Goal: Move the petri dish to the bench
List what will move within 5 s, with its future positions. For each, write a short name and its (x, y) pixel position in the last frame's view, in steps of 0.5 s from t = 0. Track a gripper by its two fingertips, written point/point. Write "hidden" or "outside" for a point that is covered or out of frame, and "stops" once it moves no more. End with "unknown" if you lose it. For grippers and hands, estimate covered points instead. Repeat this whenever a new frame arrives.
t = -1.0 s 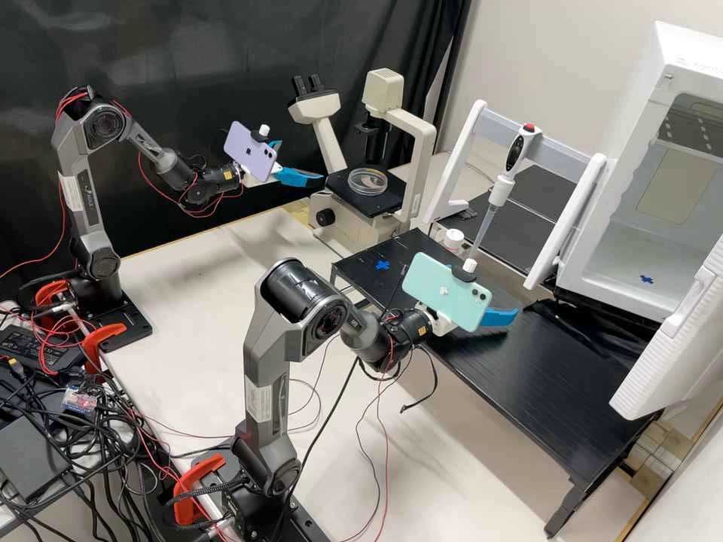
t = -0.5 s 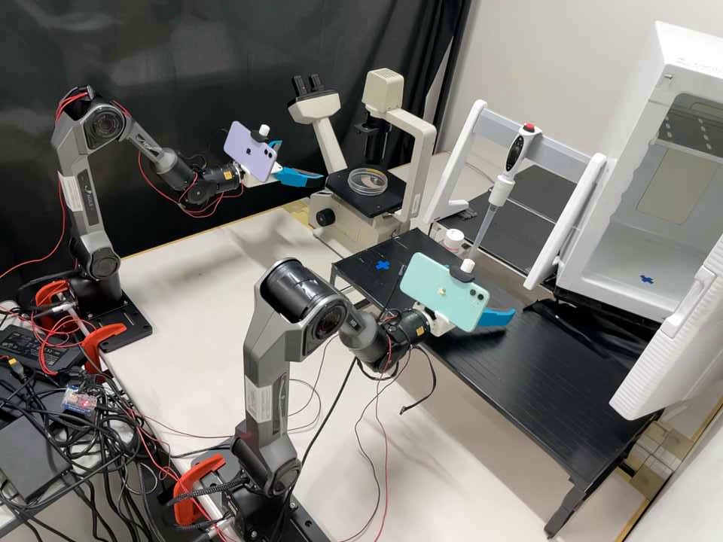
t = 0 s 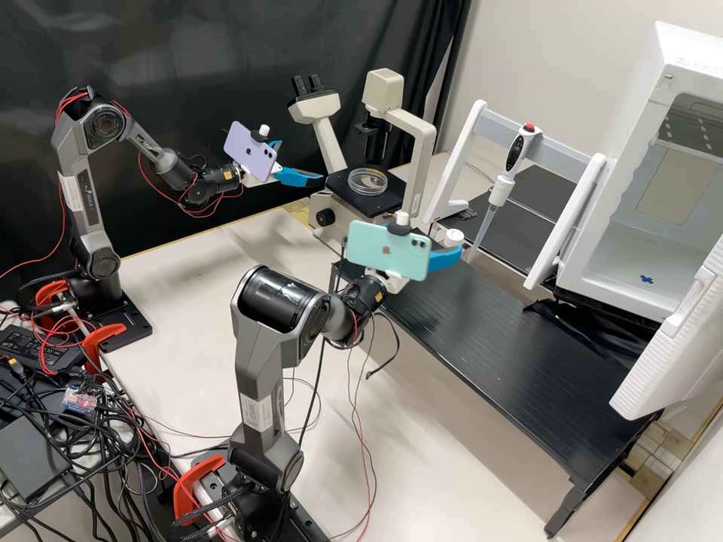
robot's right gripper: (462, 251)/(388, 225) (414, 187)/(340, 182) (397, 169)/(326, 167) (406, 169)/(338, 162) (408, 185)/(342, 171) (384, 190)/(355, 182) (387, 192)/(359, 183) (386, 193)/(358, 184) (382, 196)/(354, 187) (390, 202)/(359, 193) (398, 223)/(365, 215)

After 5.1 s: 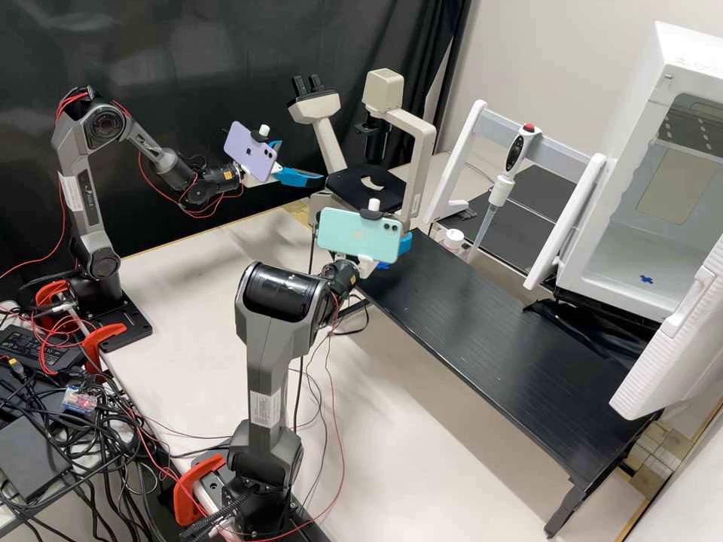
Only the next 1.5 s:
robot's right gripper: (402, 234)/(369, 224) (414, 265)/(381, 252) (401, 261)/(368, 248) (418, 271)/(345, 244)

